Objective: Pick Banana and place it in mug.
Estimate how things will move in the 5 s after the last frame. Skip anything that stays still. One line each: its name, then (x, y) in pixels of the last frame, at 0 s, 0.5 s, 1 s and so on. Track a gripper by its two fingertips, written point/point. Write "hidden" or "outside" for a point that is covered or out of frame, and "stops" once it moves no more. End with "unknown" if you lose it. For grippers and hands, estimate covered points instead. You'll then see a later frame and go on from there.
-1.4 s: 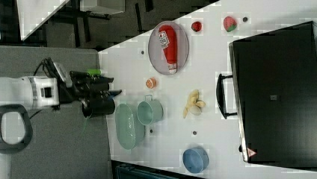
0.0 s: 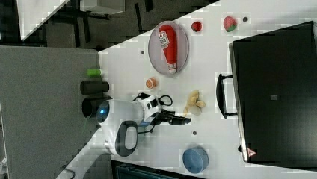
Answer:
peeled yellow toy banana: (194, 103) (194, 104) (194, 104) (179, 106) (165, 108) (151, 111) (138, 114) (125, 118) (132, 115) (143, 111) (147, 111)
robot gripper: (178, 113)/(191, 120) (187, 110)/(196, 115) (193, 107)/(199, 110) (178, 110)/(184, 112) (163, 112)/(169, 114) (149, 115)/(155, 117) (136, 118)/(142, 120) (122, 121)/(128, 123) (128, 117)/(135, 122) (138, 112)/(146, 119) (127, 105)/(138, 116)

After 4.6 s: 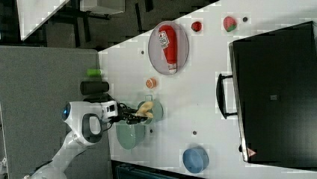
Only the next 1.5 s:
robot gripper: (140, 111)/(148, 119) (125, 104)/(136, 116) (106, 101)/(118, 116) (96, 98)/(107, 117)

